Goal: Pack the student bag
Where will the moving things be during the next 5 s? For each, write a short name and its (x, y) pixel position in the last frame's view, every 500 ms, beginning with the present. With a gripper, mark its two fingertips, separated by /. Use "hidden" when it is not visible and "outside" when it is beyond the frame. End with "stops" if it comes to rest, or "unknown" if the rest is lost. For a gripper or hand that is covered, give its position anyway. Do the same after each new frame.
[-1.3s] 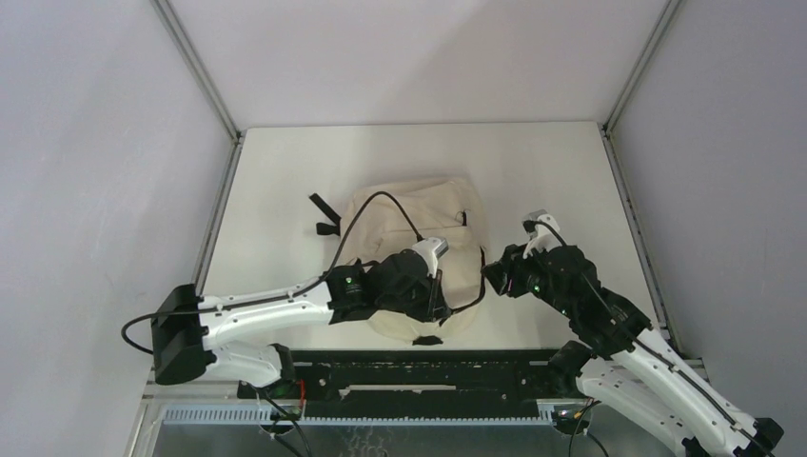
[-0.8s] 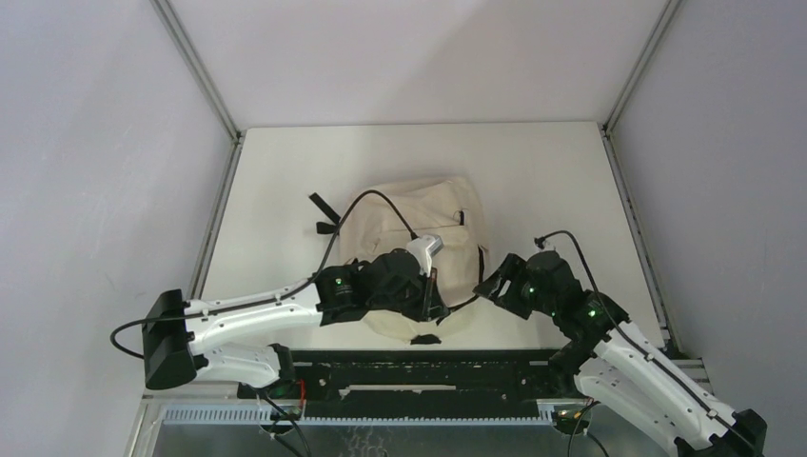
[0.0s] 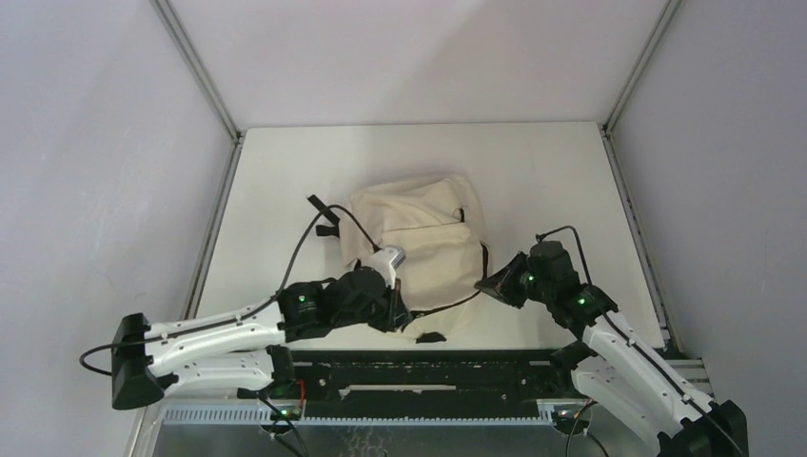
beige backpack with black zipper: (416, 255) (422, 251) (424, 250) (424, 250) (424, 250) (424, 250) (422, 249) (423, 249) (425, 248) (429, 242) (434, 221)
robot's left gripper: (411, 316)/(411, 316) (364, 300)/(364, 300) (355, 299)/(370, 300) (358, 294)/(381, 292) (373, 292)/(385, 289) (382, 292)/(382, 292) (373, 288)/(373, 288) (364, 280)/(364, 280) (355, 263)/(355, 263) (364, 242)/(364, 242) (361, 189)/(377, 179)
robot's right gripper: (480, 284)/(480, 284) (494, 269)/(495, 270) (476, 257)/(499, 255) (468, 262)/(493, 256) (462, 266)/(487, 259) (438, 290)/(460, 272) (409, 329)/(418, 305) (415, 314)/(415, 314) (434, 310)/(434, 310) (440, 303)/(440, 303) (435, 242)/(465, 227)

